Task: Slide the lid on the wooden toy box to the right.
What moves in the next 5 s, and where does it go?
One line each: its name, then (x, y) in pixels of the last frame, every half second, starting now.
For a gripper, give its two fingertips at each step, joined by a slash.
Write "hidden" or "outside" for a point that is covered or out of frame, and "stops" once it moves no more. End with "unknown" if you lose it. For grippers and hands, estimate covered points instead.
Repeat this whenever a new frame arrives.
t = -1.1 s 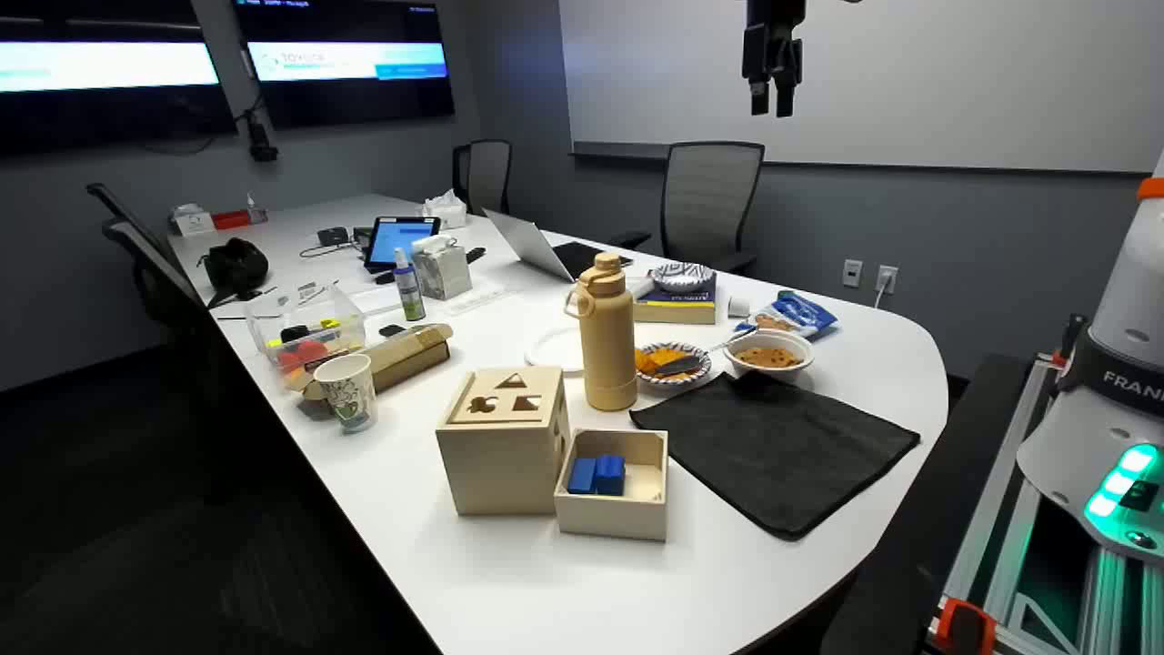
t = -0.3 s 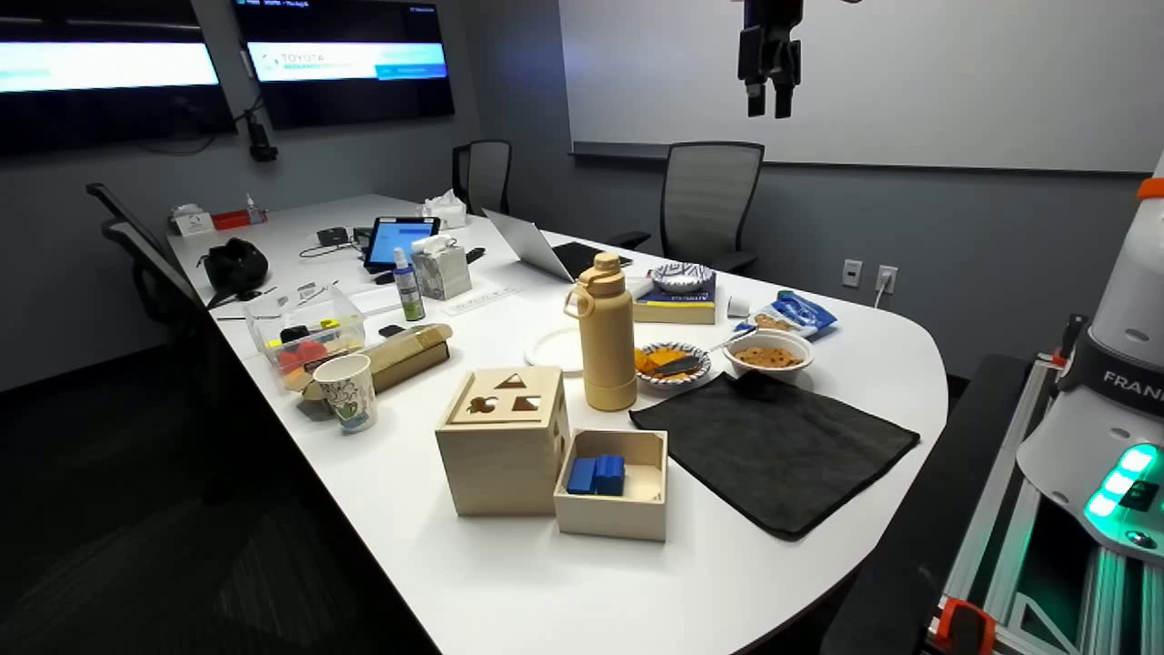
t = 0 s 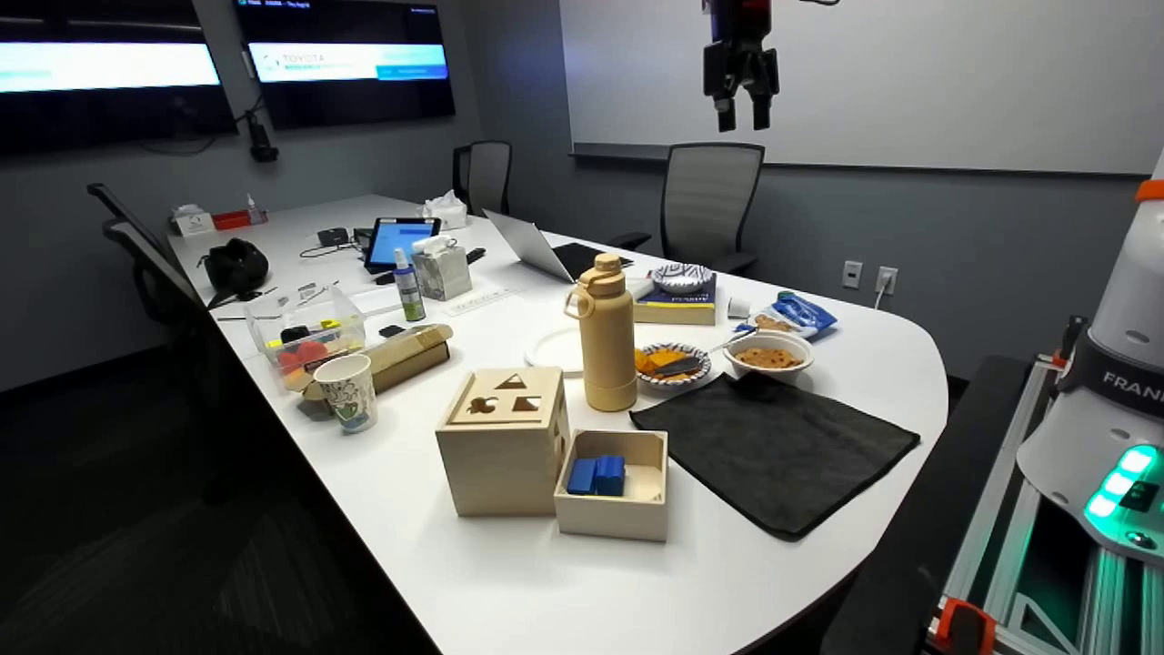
gripper: (762, 127)/(731, 130) (679, 160)/(626, 170) (574, 244)/(506, 252) (547, 307)/(477, 316) (548, 309)/(478, 319) (548, 347)/(479, 363) (542, 367)/(475, 382) (545, 370)/(482, 386) (549, 376)/(489, 396) stops

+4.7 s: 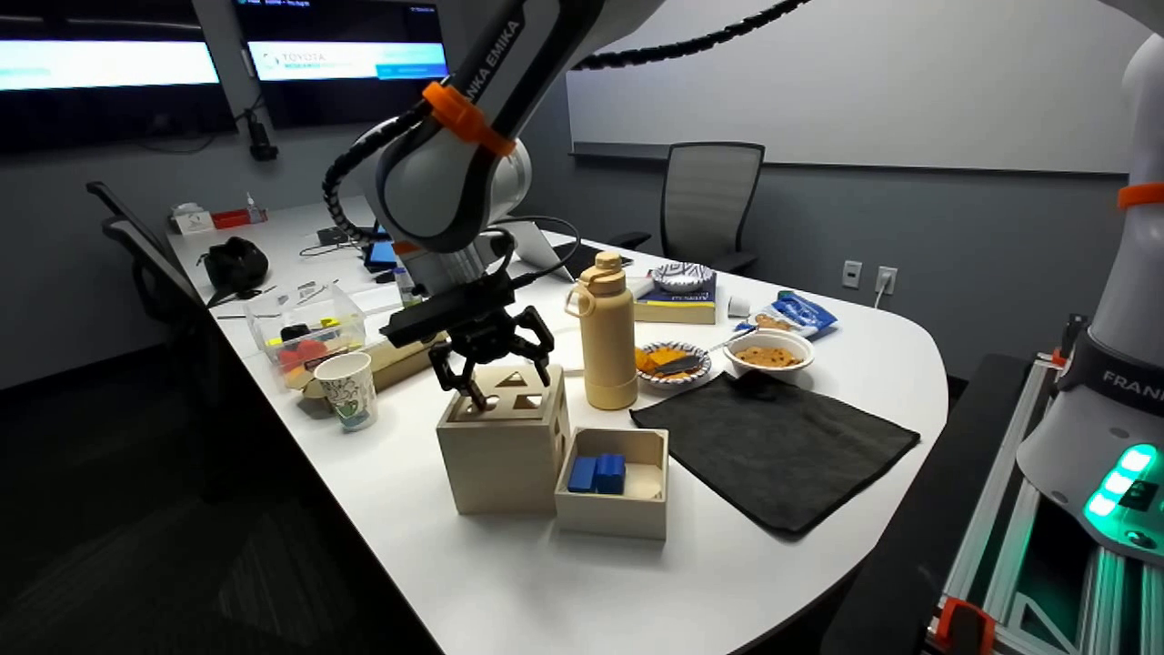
wooden lid with shape cutouts: (504, 395) (504, 394) (505, 391) (510, 383) (519, 378) (527, 374) (535, 371) (544, 365) (548, 363) stops
wooden shape sorter box: (504, 440) (503, 439) (503, 437) (508, 430) (517, 423) (523, 417) (530, 412) (536, 407) (538, 404) stops
gripper: (546, 382)/(487, 405) (545, 381)/(487, 404) (543, 379)/(486, 402) (548, 373)/(493, 393) (555, 367)/(503, 385) (566, 360)/(516, 378) (576, 354)/(529, 371) (582, 348)/(536, 364) (588, 343)/(543, 359) (592, 342)/(548, 357) (595, 342)/(552, 356)

